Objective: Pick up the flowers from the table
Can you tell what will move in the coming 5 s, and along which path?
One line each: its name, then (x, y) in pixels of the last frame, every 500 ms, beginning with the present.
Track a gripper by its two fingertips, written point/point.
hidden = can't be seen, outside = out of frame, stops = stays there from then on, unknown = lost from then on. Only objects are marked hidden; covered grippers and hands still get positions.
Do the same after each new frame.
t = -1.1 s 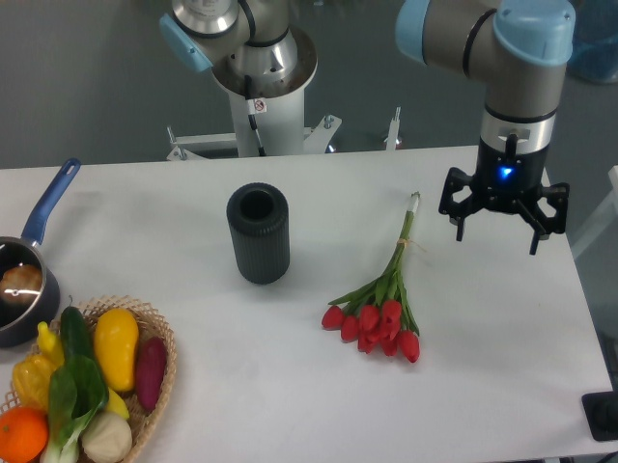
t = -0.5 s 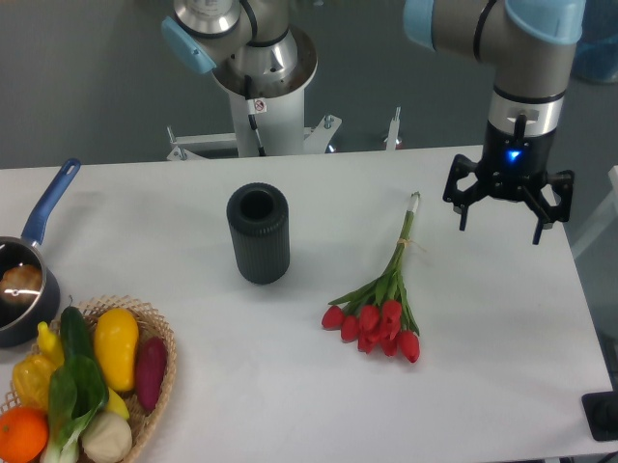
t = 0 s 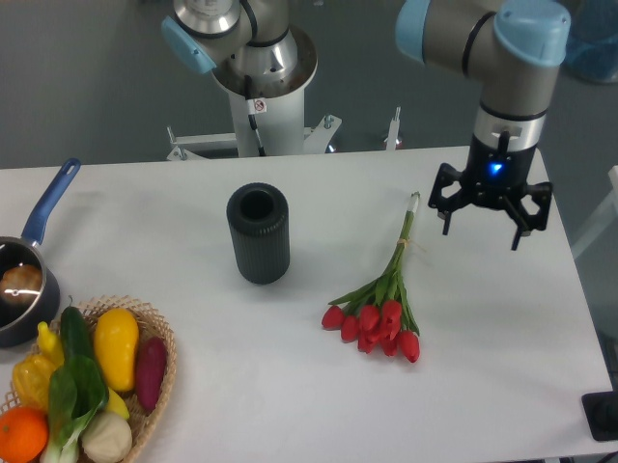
bouquet of red tulips: (382, 294) (382, 294) (382, 294) (382, 294) (382, 294) (382, 294) (382, 294) (381, 293) (382, 294) (384, 295) (395, 298)
gripper: (515, 245)/(451, 232) (484, 245)/(426, 230) (445, 257)/(396, 235) (422, 272)/(376, 249) (418, 287)/(373, 262) (416, 289)/(372, 264) (413, 289)/(372, 267) (407, 288)/(376, 271) (404, 286)/(380, 274) (398, 283)/(389, 279) (410, 282)/(398, 276)

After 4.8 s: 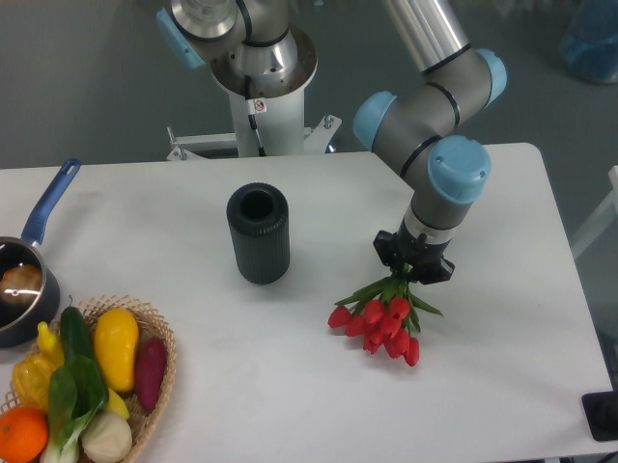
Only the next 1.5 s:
bouquet of red tulips: (390, 296) (405, 302) (400, 330) (391, 332)
gripper: (406, 284)/(395, 279) (423, 283)/(411, 277) (419, 311)/(404, 304) (409, 312)/(393, 304)

